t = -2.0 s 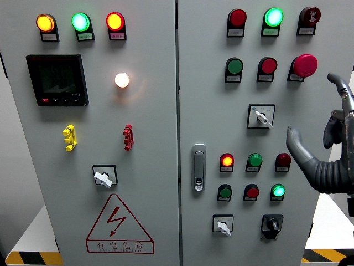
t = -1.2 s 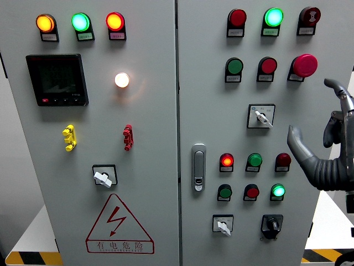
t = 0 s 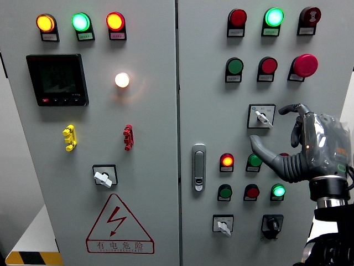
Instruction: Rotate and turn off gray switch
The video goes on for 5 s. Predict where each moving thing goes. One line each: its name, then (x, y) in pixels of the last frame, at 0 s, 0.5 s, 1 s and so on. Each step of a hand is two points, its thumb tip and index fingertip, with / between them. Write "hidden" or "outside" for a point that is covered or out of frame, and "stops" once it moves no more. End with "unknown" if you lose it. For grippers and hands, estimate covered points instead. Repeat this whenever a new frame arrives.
gray robot hand: (252, 137)/(280, 112) (244, 135)/(269, 115) (244, 136)/(269, 120) (244, 133)/(268, 119) (245, 129)/(270, 119) (247, 126)/(269, 119) (253, 120)/(269, 121) (254, 119)/(270, 122) (255, 117)/(270, 123) stops

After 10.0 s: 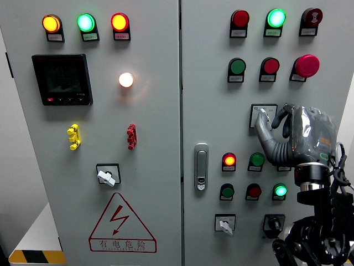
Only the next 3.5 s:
gray robot hand: (262, 112)/(273, 127) (264, 112)/(273, 128) (267, 112)/(275, 121) (285, 119)/(288, 122) (289, 130)/(293, 127) (281, 149)/(301, 123) (274, 171)/(320, 114) (278, 186)/(327, 119)

